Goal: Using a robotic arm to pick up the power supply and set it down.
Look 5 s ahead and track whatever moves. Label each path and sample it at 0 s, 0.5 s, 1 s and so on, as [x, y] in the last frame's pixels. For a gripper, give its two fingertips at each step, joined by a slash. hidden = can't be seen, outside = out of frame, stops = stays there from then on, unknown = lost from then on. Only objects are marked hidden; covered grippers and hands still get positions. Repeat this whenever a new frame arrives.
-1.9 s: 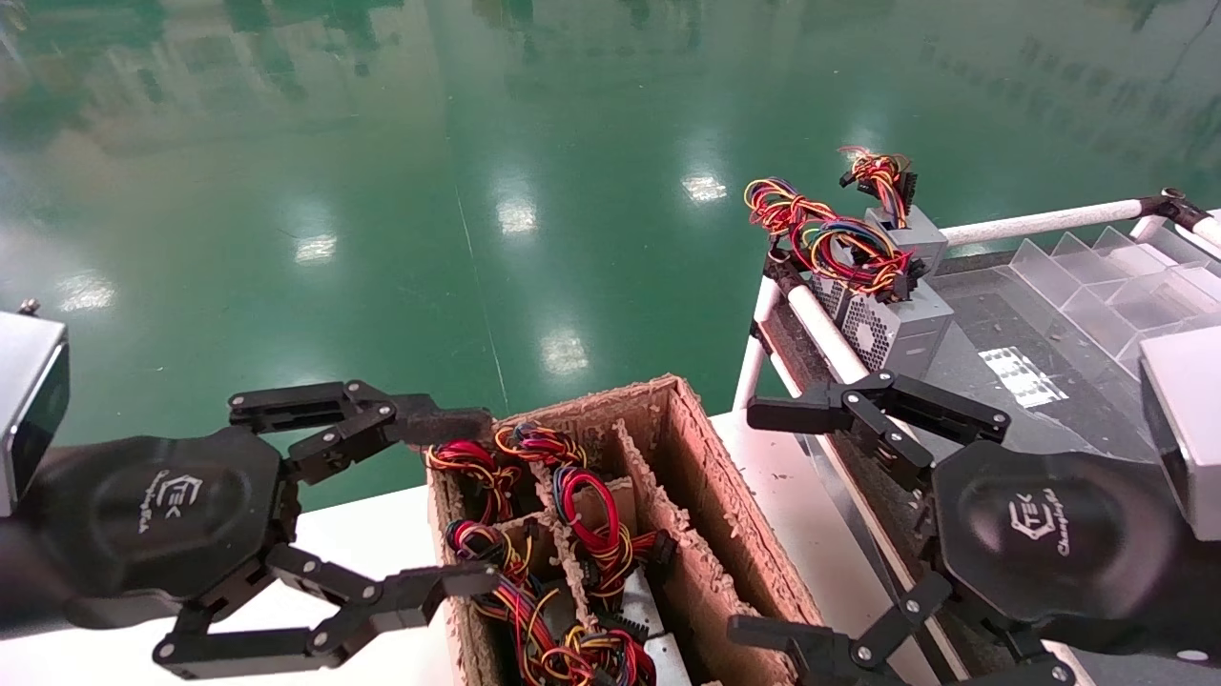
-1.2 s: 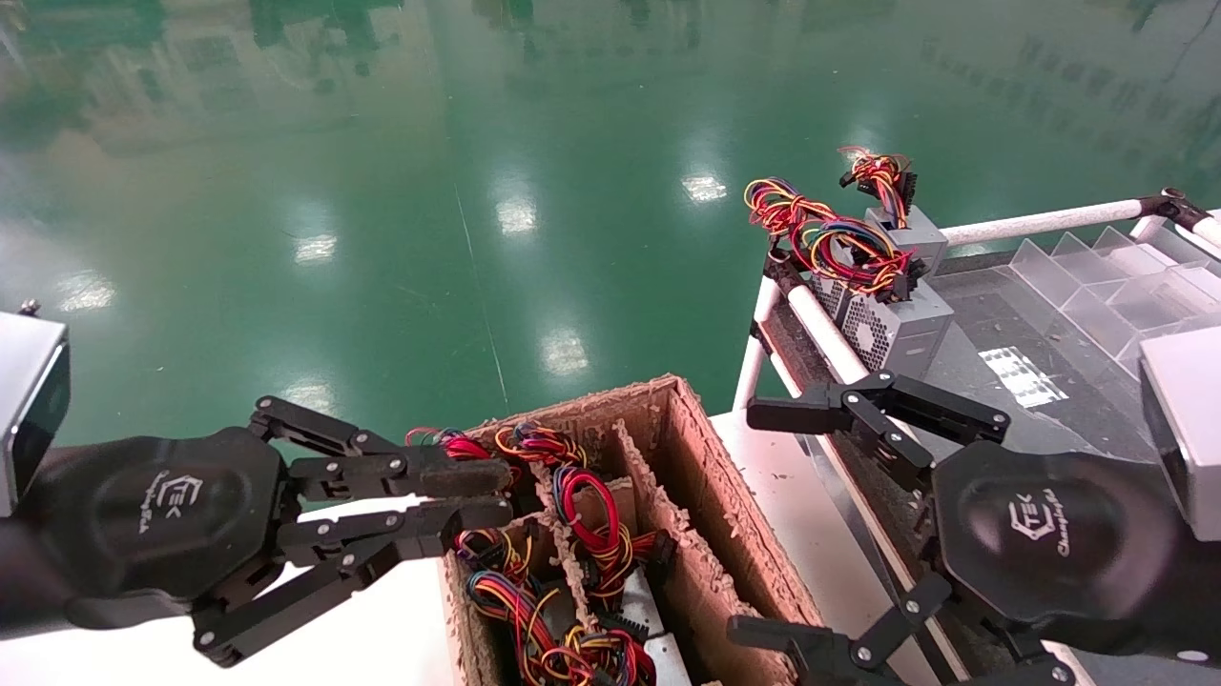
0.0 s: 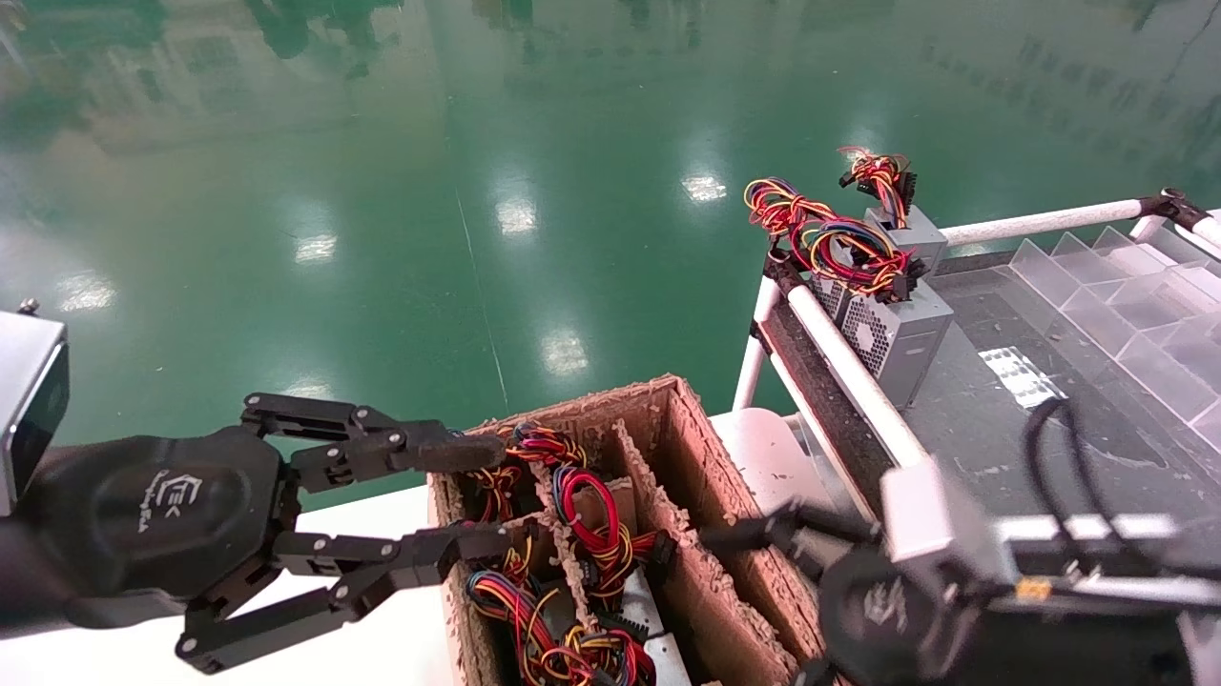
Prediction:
grey power supply with coloured cables: hidden hidden hidden hidden hidden hidden hidden [702, 562] [775, 471] [897, 318] [950, 294]
robot's left gripper: [328, 527]/[331, 485] [310, 572]/[320, 449] [283, 611]/[303, 425] [273, 623]/[296, 418] stops
robot's right gripper: [670, 683]/[689, 555] outside outside outside outside outside outside [616, 519]/[620, 501] [757, 211]/[762, 203] [906, 101]/[912, 96] [1015, 125]/[1021, 121]

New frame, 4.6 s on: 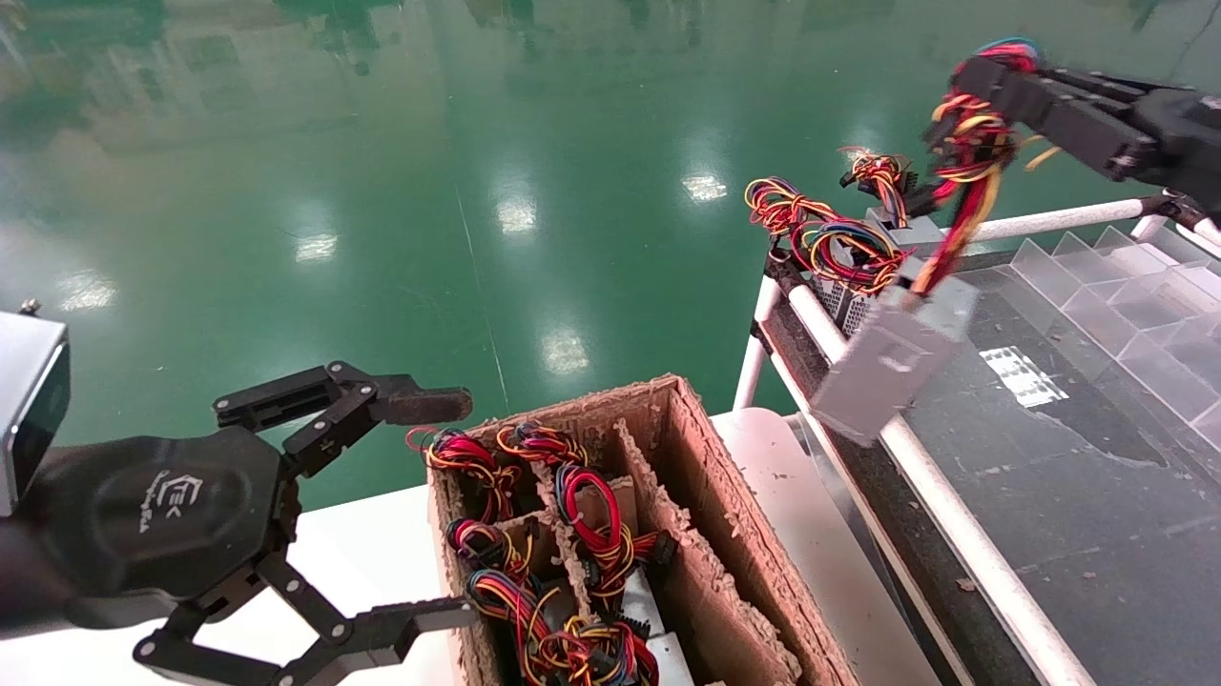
grey power supply with coloured cables: [921, 288] [957, 295] [993, 303] [1028, 311] [1030, 324] [1015, 335] [990, 321] [966, 303] [948, 295] [934, 295] [920, 295]
robot's right gripper: [930, 102]/[936, 98] [1032, 128]/[1039, 124] [1072, 144]/[1080, 141] [1055, 162]/[1063, 159] [1070, 174]/[1078, 171] [1040, 186]/[1048, 182] [1007, 169]/[1015, 165] [959, 156]/[967, 152] [920, 147]/[927, 143] [908, 153]/[916, 149] [917, 125]/[937, 114]

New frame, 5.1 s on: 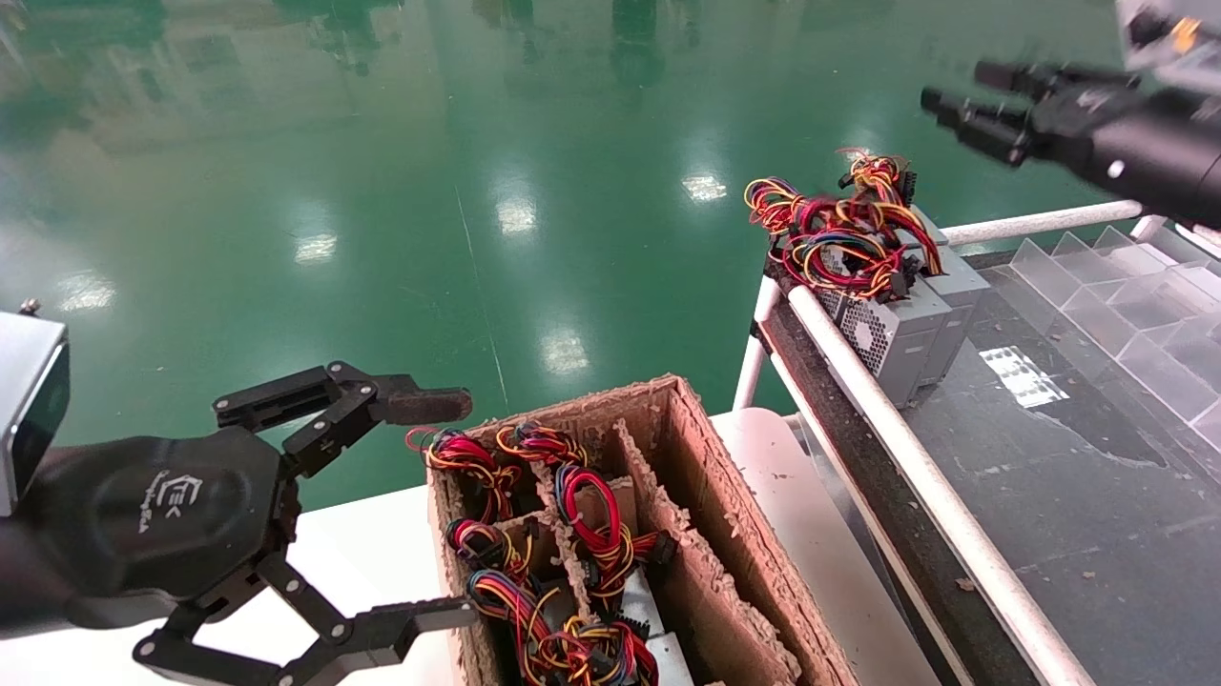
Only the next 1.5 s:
robot's right gripper: [922, 105]/[948, 92] [935, 36]/[990, 12] [887, 97]/[951, 52] [828, 197]/[883, 131]

